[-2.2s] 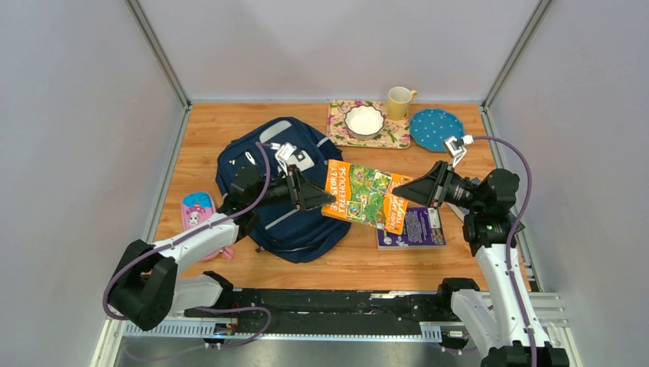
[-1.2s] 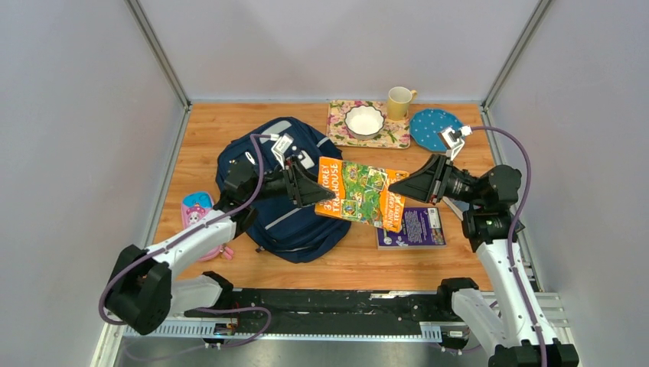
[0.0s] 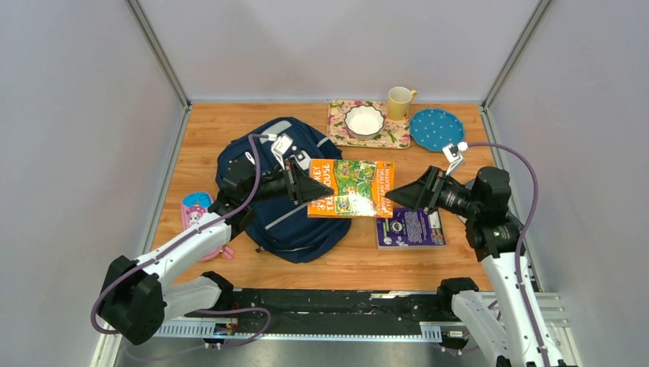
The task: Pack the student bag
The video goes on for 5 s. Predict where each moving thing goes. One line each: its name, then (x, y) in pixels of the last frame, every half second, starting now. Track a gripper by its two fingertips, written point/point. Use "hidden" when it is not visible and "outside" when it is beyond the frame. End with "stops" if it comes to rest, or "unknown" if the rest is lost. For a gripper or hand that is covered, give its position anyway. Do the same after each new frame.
orange paperback book: (351, 189) (356, 189) (358, 196) (386, 191) (405, 192) (408, 194) (407, 196) (403, 202) (380, 209) (354, 207) (333, 208)
robot's left gripper: (332, 189)/(333, 190) (336, 187)/(337, 189) (338, 190)/(338, 192) (299, 181)/(316, 185) (313, 220)/(328, 238) (323, 223)/(330, 234) (325, 229)/(329, 234) (327, 215)/(327, 215) (313, 183)/(313, 183) stops
robot's right gripper: (386, 193)/(396, 193) (380, 192)/(384, 195) (379, 192)/(379, 192) (401, 188)/(404, 189) (420, 197)/(423, 200) (419, 198)/(422, 200) (417, 200)/(421, 202) (415, 203)/(418, 205) (394, 210)/(396, 213) (374, 211)/(375, 214) (339, 198)/(341, 200)

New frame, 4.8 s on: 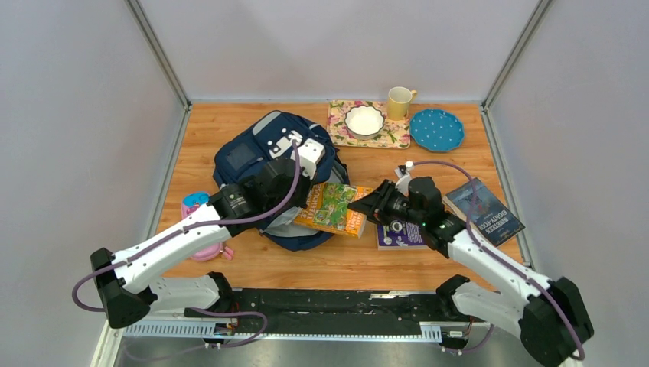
navy blue backpack: (283, 178) (282, 179) (282, 180) (281, 181) (280, 182) (280, 185) (281, 189) stops
robot's left gripper: (312, 185)/(312, 185) (312, 183)/(312, 183) (307, 179)/(307, 179) (302, 182)/(302, 182) (303, 184)/(303, 184) (301, 188)/(301, 188) (300, 199)/(319, 208) (356, 189)/(373, 203) (389, 193)/(404, 207) (389, 197)/(404, 210) (389, 200)/(403, 213)
robot's right gripper: (349, 205)/(351, 208) (312, 184)/(315, 187) (294, 170)/(296, 174) (290, 173)/(301, 186) (291, 185)/(297, 191) (304, 189)/(310, 194) (371, 190)/(388, 200) (462, 198)/(480, 223) (490, 222)/(500, 251) (489, 228)/(495, 251) (494, 237)/(495, 243)

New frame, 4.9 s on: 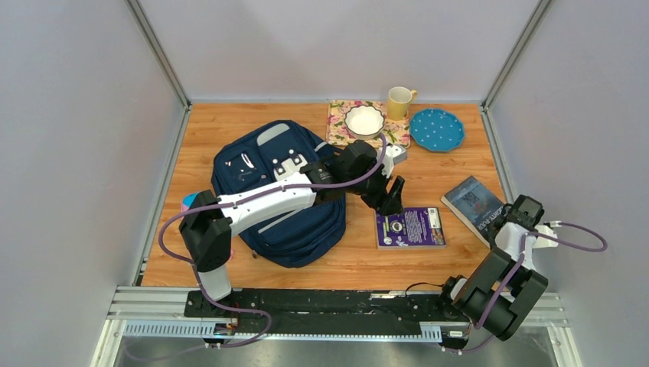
dark Nineteen Eighty-Four book: (481, 211) (471, 200) (462, 189) (452, 178) (421, 162) (391, 195) (400, 205) (390, 209) (367, 204) (331, 180) (342, 180)
robot's left gripper: (389, 199)/(403, 212) (387, 203)/(401, 215) (380, 198)/(395, 210) (351, 185)/(368, 195) (335, 170)/(356, 183) (342, 156)/(357, 172) (362, 174)/(367, 187) (372, 183)/(371, 185) (346, 180)/(348, 182) (310, 167)/(313, 167) (324, 170)/(325, 170)
robot's right gripper: (492, 235)/(494, 246) (489, 229)/(489, 229) (473, 199)/(473, 199) (470, 153)/(470, 153) (450, 143)/(450, 143) (415, 170)/(415, 170) (412, 174)/(412, 174) (408, 172)/(408, 172) (415, 165)/(434, 171) (387, 210)/(399, 217) (364, 193)/(372, 202)

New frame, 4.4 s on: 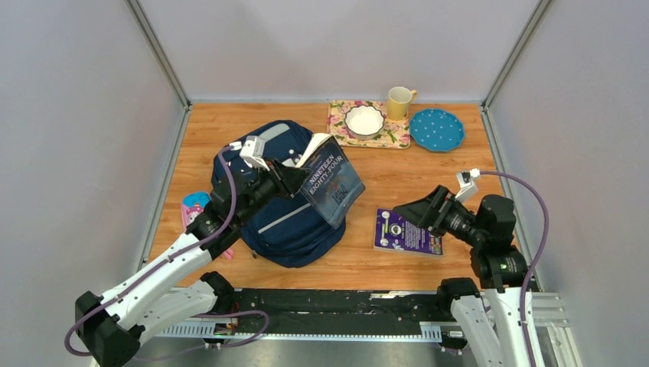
dark Nineteen Eighty-Four book: (330, 179) (340, 180) (351, 181) (366, 187) (388, 203) (398, 208) (398, 208) (398, 208) (398, 208) (396, 212) (383, 221)
robot's left gripper: (308, 169)/(311, 169) (323, 169)/(324, 169) (326, 168)/(327, 168) (317, 167)/(326, 168) (290, 220)/(309, 231) (310, 229)/(322, 242) (319, 233)/(326, 241) (319, 234)/(327, 242) (321, 236)/(323, 238) (321, 230)/(321, 230) (318, 193)/(318, 193)
robot's right gripper: (394, 208)/(407, 214) (364, 199)/(373, 208) (365, 186)/(366, 192) (372, 191)/(372, 192) (399, 210)/(401, 212) (404, 214)/(406, 216) (404, 213)/(407, 215) (404, 213)/(407, 215) (405, 213)/(407, 215) (405, 216)/(408, 218) (391, 226)/(392, 228)

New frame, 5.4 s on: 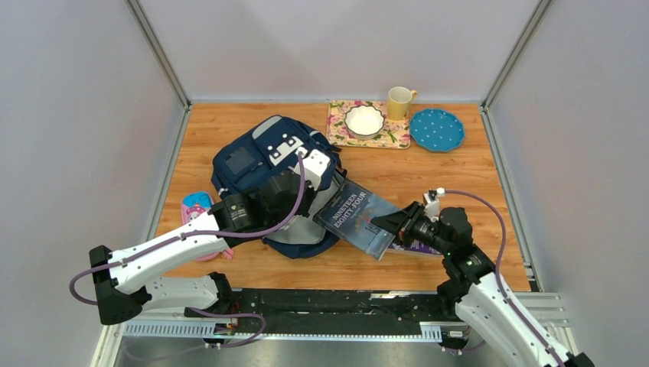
dark Nineteen Eighty-Four book: (358, 218) (330, 215) (317, 208) hidden hidden hidden hidden hidden hidden hidden hidden
robot's left gripper: (313, 189)/(313, 189) (314, 189)/(314, 189) (317, 192)/(317, 192) (312, 194)/(312, 194) (312, 196)/(312, 196) (312, 198)/(312, 198) (308, 201)/(308, 201) (302, 204)/(309, 208) (314, 198)/(333, 211) (362, 219)/(379, 230) (371, 231)/(388, 236)
robot's right gripper: (371, 221)/(372, 224) (339, 213)/(340, 216) (306, 196)/(308, 198) (300, 178)/(309, 193) (305, 200)/(310, 205) (302, 190)/(303, 191) (308, 196)/(318, 207) (343, 199)/(360, 210) (427, 191)/(446, 212) (438, 213)/(457, 238) (428, 223)/(447, 245)

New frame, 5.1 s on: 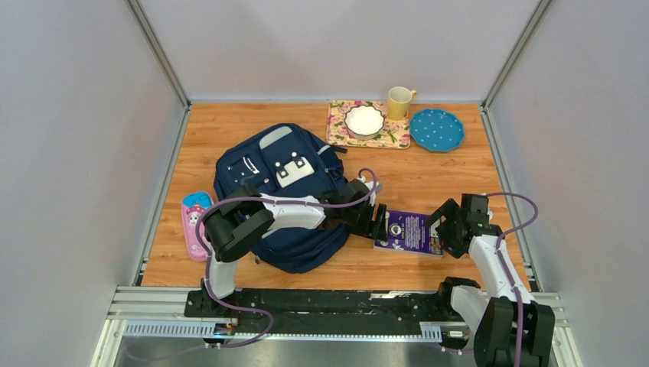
purple paperback book: (409, 232) (403, 230) (401, 228) (400, 223) (391, 211) (371, 203) (369, 205) (366, 204) (364, 207) (366, 203) (368, 202)
robot's left gripper: (371, 235)/(387, 239) (370, 233)/(384, 235) (372, 229)/(379, 231) (377, 226)/(377, 226) (365, 204)/(365, 204) (345, 201)/(345, 201) (342, 204)/(342, 204) (341, 199)/(341, 199) (340, 196)/(340, 196) (342, 187)/(343, 189) (308, 170)/(323, 180)
robot's right gripper: (424, 224)/(442, 244) (422, 228)/(433, 242) (420, 226)/(431, 238) (418, 225)/(431, 241) (420, 201)/(435, 216) (405, 198)/(417, 200) (396, 205)/(405, 200) (391, 205)/(402, 198) (382, 214)/(389, 204) (378, 224)/(378, 221) (379, 223)/(380, 221)

